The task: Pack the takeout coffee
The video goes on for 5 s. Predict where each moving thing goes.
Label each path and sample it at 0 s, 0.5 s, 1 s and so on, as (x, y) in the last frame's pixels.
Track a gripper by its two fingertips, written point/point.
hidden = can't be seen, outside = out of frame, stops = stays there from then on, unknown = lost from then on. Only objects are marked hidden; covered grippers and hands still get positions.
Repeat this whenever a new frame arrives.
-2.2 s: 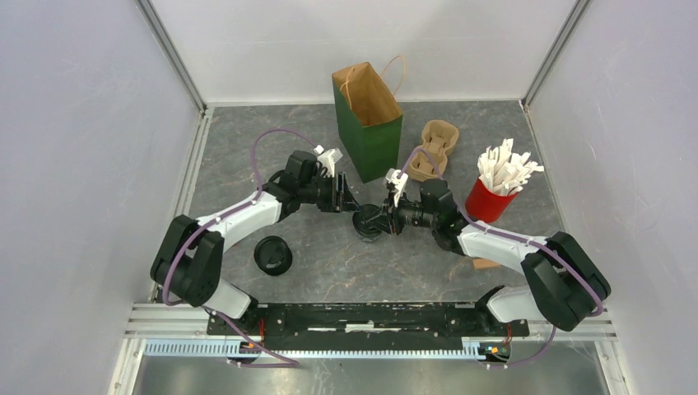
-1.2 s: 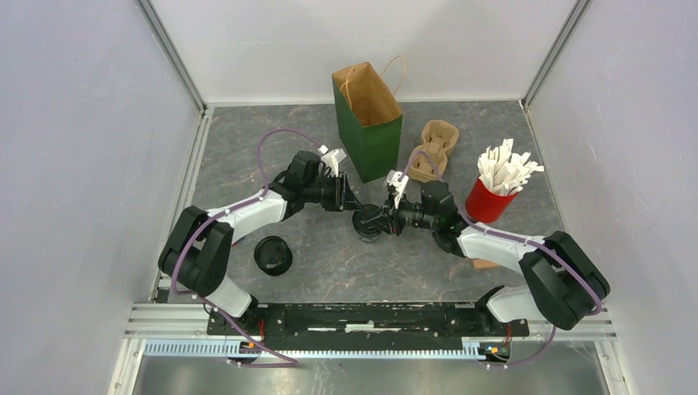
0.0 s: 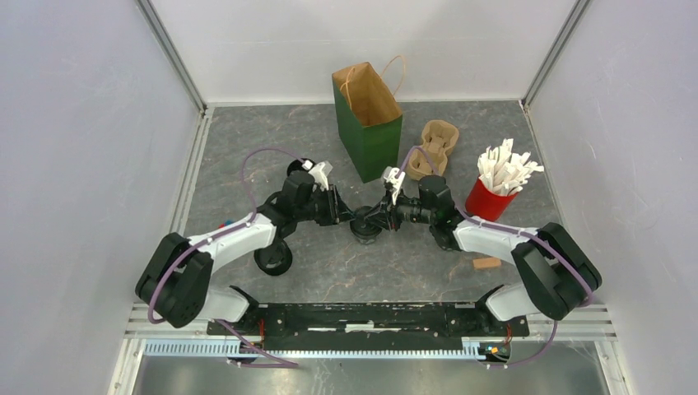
robot's left gripper: (351, 218)/(355, 218) (340, 224)/(350, 221) (345, 216)/(354, 214) (348, 218)/(355, 217) (348, 216)/(356, 215) (351, 214)/(356, 213) (351, 214)/(355, 213) (347, 217)/(353, 216) (345, 218)/(353, 216) (346, 217)/(354, 215) (320, 178)/(343, 181)

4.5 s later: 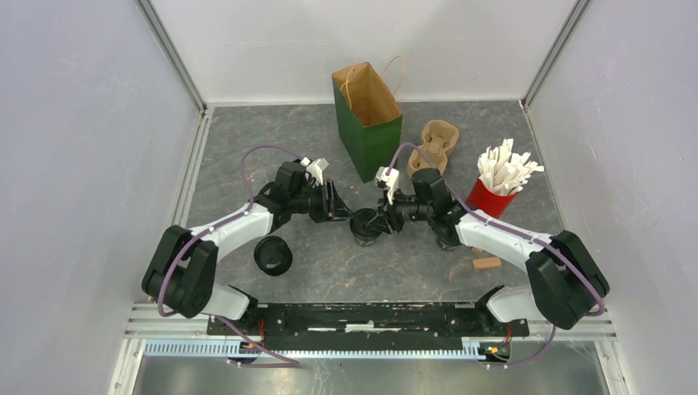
black lidded coffee cup: (365, 227) (364, 229) (364, 229) (364, 229) (364, 229) (365, 228) (388, 218) (417, 209) (435, 204) stops
robot's left gripper: (345, 217)/(353, 215) (316, 178)/(340, 182) (278, 195)/(306, 204) (272, 200)/(301, 208) stops
robot's right gripper: (367, 226)/(369, 220) (366, 224)/(378, 206) (358, 233)/(375, 209) (355, 235)/(372, 210) (355, 235)/(371, 211) (355, 234)/(370, 212) (377, 222)/(394, 203) (417, 204)/(439, 192) (424, 205)/(450, 193) (423, 203)/(450, 190) (422, 168)/(452, 154)

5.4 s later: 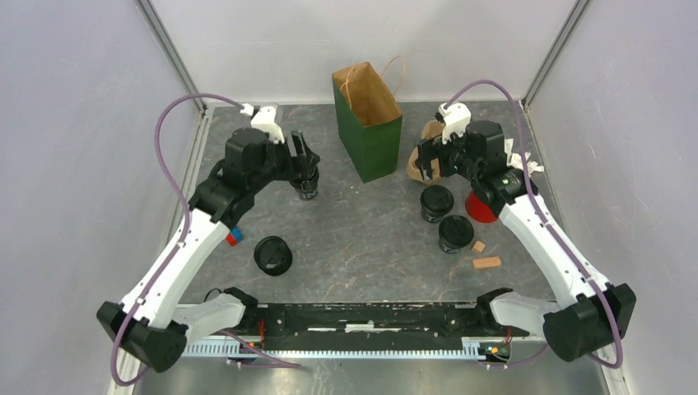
green paper bag: (368, 122) (368, 122) (368, 122) (368, 128) (361, 156) (357, 198) (356, 211) (354, 210) stops
robot's left gripper: (292, 157)/(317, 157) (328, 121)/(351, 116) (335, 102)/(355, 96) (348, 105)/(348, 105) (343, 118)/(343, 118) (339, 170)/(339, 170) (338, 184)/(347, 189) (318, 182)/(336, 192) (302, 183)/(323, 191) (292, 183)/(315, 191) (290, 185)/(313, 193)
robot's right gripper: (417, 161)/(446, 147) (415, 176)/(443, 159) (406, 177)/(432, 164) (408, 176)/(435, 162) (420, 162)/(450, 152) (428, 134)/(459, 130) (425, 144)/(446, 143) (430, 150)/(444, 150) (432, 143)/(444, 144) stops

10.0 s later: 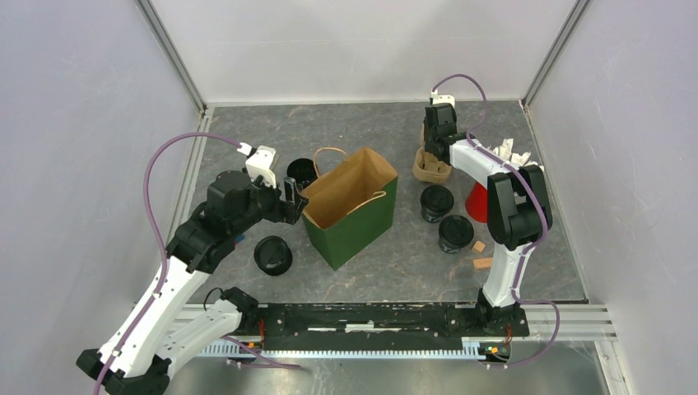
brown cardboard cup carrier: (435, 151) (436, 145) (438, 134) (441, 112) (421, 118) (401, 148) (382, 180) (372, 155) (362, 157) (358, 179) hidden
robot's left gripper: (282, 191)/(306, 199) (282, 191)/(306, 199) (282, 193)/(306, 200) (279, 198)/(302, 202) (289, 208)/(306, 209) (304, 200)/(306, 200) (302, 188)/(313, 189) (283, 191)/(300, 191) (294, 191)/(298, 191) (304, 191)/(304, 191) (303, 191)/(311, 192)
robot's right gripper: (433, 143)/(443, 143) (434, 133)/(443, 133) (438, 122)/(447, 122) (443, 105)/(453, 103) (420, 120)/(430, 114) (396, 161)/(404, 151) (383, 187)/(388, 174) (379, 151)/(386, 138) (357, 158)/(362, 143) (350, 173)/(353, 159) (368, 167)/(379, 146)

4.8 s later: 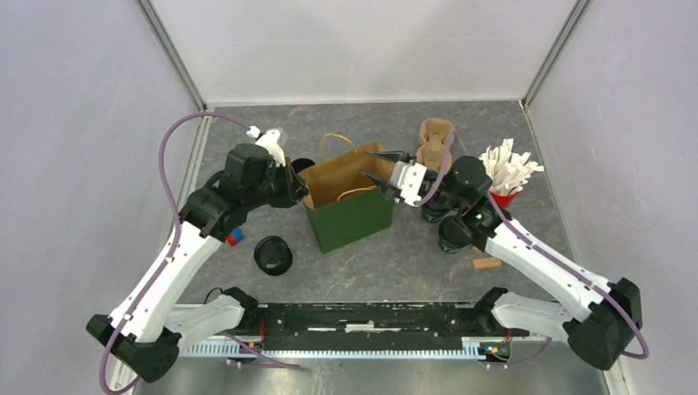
green paper bag: (348, 199) (349, 198) (359, 196) (368, 195) (367, 208) (370, 199) (373, 183) (373, 183) (373, 184) (369, 188) (362, 203)
robot's left gripper: (307, 191)/(307, 191) (295, 189)/(311, 189) (301, 188)/(309, 188) (329, 178)/(329, 178) (332, 181)/(332, 181) (324, 187)/(330, 190) (313, 169)/(330, 172) (308, 157)/(327, 157) (318, 165)/(333, 165) (329, 168)/(329, 168) (320, 181)/(320, 181)
robot's right gripper: (359, 169)/(365, 152) (377, 155)/(393, 138) (379, 155)/(393, 143) (388, 148)/(405, 136) (402, 166)/(418, 151) (395, 171)/(412, 156) (418, 154)/(450, 141) (429, 173)/(466, 161) (428, 196)/(457, 184) (442, 203)/(473, 195) (442, 230)/(473, 220)

